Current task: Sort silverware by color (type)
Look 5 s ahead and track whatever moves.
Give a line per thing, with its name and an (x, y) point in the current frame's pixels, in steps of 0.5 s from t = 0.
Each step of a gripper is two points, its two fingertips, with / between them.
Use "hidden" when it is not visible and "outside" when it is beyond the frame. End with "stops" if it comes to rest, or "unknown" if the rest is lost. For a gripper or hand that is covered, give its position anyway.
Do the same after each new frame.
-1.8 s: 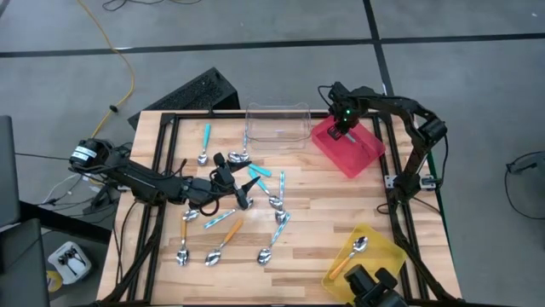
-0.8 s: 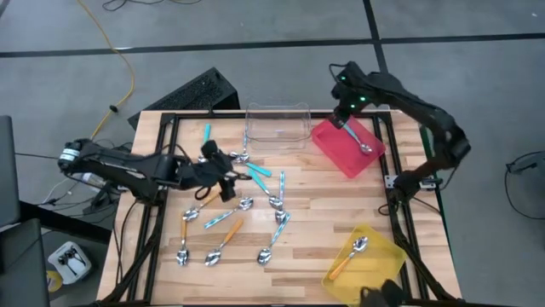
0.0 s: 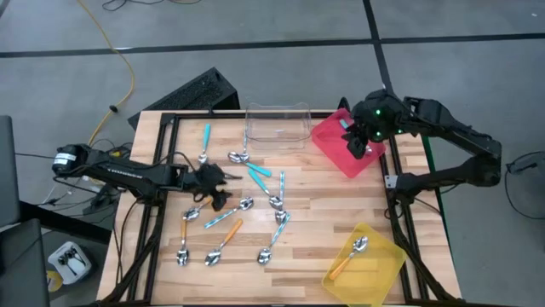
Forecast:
blue and white patterned spoon: (229, 213) (229, 213) (229, 213) (229, 213) (229, 212) (236, 202) (247, 188) (248, 178) (247, 174) stops
robot's left gripper: (227, 185)/(232, 195) (227, 192)/(232, 204) (227, 199)/(232, 211) (226, 204)/(231, 215) (227, 208)/(227, 209) (238, 197)/(238, 198) (245, 186)/(246, 187) (244, 174)/(244, 175) stops
robot's right gripper: (341, 138)/(345, 131) (335, 146)/(339, 138) (329, 148)/(333, 141) (329, 149)/(332, 142) (327, 148)/(331, 141) (314, 149)/(318, 141) (287, 164)/(292, 156) (277, 169)/(282, 158) (267, 169)/(272, 156) (261, 168)/(266, 155) (263, 163)/(263, 161)

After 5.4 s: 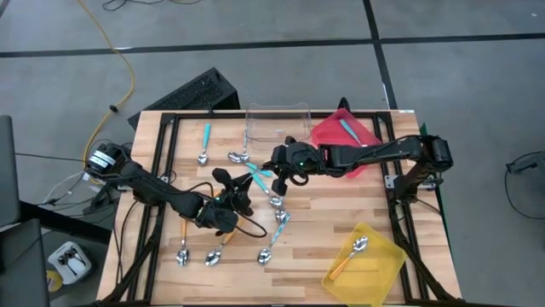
blue and white patterned spoon: (250, 173) (254, 164) (261, 121) (281, 96) (277, 112) (278, 120) (280, 123) (277, 126) (276, 127) (277, 129) (279, 131)
robot's left gripper: (250, 174)/(252, 177) (239, 168)/(244, 176) (218, 163)/(224, 173) (214, 186)/(215, 197) (207, 186)/(205, 198) (206, 186)/(205, 197) (206, 186)/(205, 197) (206, 185)/(205, 196) (206, 184)/(205, 195) (206, 184)/(205, 195) (208, 180)/(208, 190)
robot's right gripper: (264, 164)/(264, 163) (269, 154)/(269, 154) (286, 113)/(286, 112) (300, 93)/(300, 93) (293, 106)/(293, 106) (292, 117)/(293, 117) (293, 118)/(294, 117) (290, 125)/(291, 124) (290, 125)/(292, 124) (289, 126)/(292, 124) (287, 111)/(291, 108)

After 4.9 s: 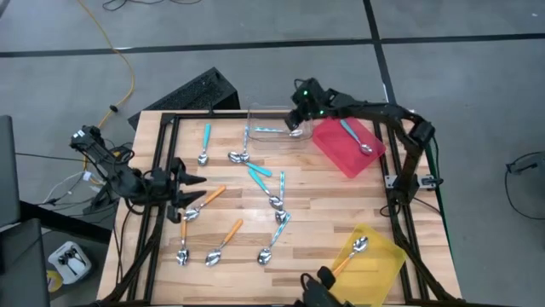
orange-handled spoon: (204, 204) (204, 204) (204, 204) (204, 204) (204, 204) (206, 203) (207, 203) (214, 190) (242, 181) (251, 177) (251, 177)
robot's left gripper: (207, 181)/(207, 192) (214, 186)/(216, 195) (218, 189)/(222, 197) (216, 186)/(221, 195) (212, 187)/(218, 195) (211, 192)/(215, 197) (216, 195)/(217, 196) (220, 182)/(220, 182) (220, 179)/(220, 179) (232, 185)/(236, 192) (237, 171)/(242, 181)
robot's right gripper: (286, 117)/(291, 114) (304, 108)/(308, 103) (325, 126)/(329, 119) (324, 139)/(328, 131) (322, 141)/(326, 133) (322, 141)/(326, 133) (320, 145)/(324, 137) (305, 153)/(308, 144) (298, 173)/(300, 164) (298, 178)/(300, 169) (298, 178)/(300, 169)

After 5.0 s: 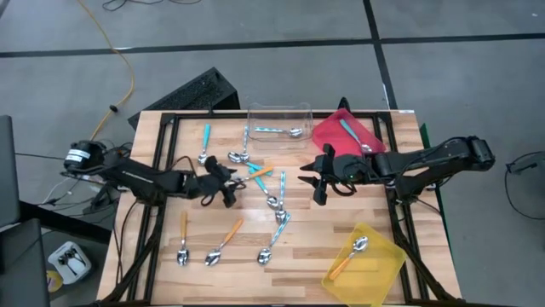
orange-handled spoon: (251, 177) (251, 177) (251, 176) (251, 176) (251, 176) (247, 179) (242, 182) (237, 189) (230, 204) (229, 209) (232, 211)
robot's left gripper: (237, 171)/(242, 181) (241, 168)/(245, 178) (245, 172)/(249, 182) (246, 176)/(250, 184) (247, 180)/(247, 180) (249, 181)/(250, 182) (245, 176)/(245, 177) (241, 192)/(241, 193) (238, 206)/(237, 206) (236, 215)/(236, 215) (238, 214)/(238, 215)
robot's right gripper: (298, 178)/(300, 169) (298, 178)/(300, 169) (298, 178)/(300, 170) (299, 179)/(301, 170) (299, 179)/(301, 170) (299, 186)/(301, 177) (302, 207)/(302, 197) (285, 210)/(285, 199) (257, 205)/(257, 187) (249, 215)/(247, 196) (249, 223)/(245, 203)

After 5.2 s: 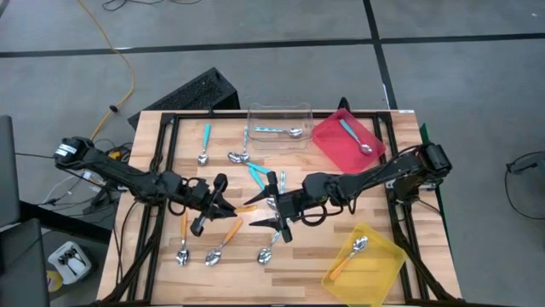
orange-handled spoon: (232, 211) (233, 211) (236, 211) (261, 209) (286, 208) (312, 207) (339, 237) (353, 257) (357, 268) stops
robot's left gripper: (238, 214)/(238, 214) (238, 213)/(238, 214) (240, 213)/(240, 214) (242, 209)/(242, 211) (245, 200)/(242, 211) (245, 201)/(242, 212) (245, 196)/(243, 207) (246, 191)/(245, 202) (245, 187)/(245, 198) stops
robot's right gripper: (250, 225)/(245, 205) (249, 224)/(245, 206) (248, 219)/(246, 212) (247, 213)/(247, 210) (260, 203)/(260, 200) (303, 198)/(304, 196) (338, 225)/(339, 223) (355, 246)/(356, 244) (347, 260)/(347, 257) (347, 264)/(347, 261) (350, 262)/(351, 259)

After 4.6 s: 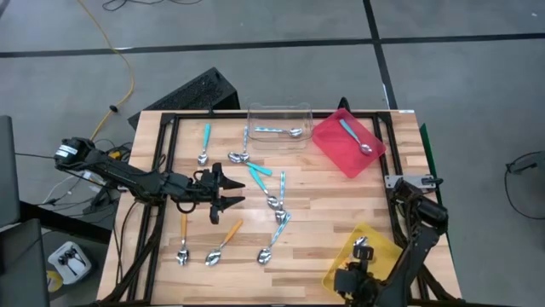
robot's left gripper: (245, 186)/(245, 197) (245, 186)/(245, 197) (245, 186)/(245, 197) (245, 186)/(245, 197) (245, 191)/(244, 201) (233, 171)/(237, 180) (236, 170)/(237, 180) (235, 177)/(235, 187) (246, 185)/(245, 195) (243, 186)/(242, 196) (242, 186)/(241, 196)
robot's right gripper: (348, 265)/(348, 262) (350, 262)/(350, 259) (349, 265)/(349, 261) (349, 268)/(351, 258) (344, 259)/(346, 247) (331, 233)/(334, 221) (338, 213)/(342, 199) (328, 213)/(332, 200) (301, 207)/(304, 195) (266, 186)/(271, 177) (259, 189)/(266, 179)

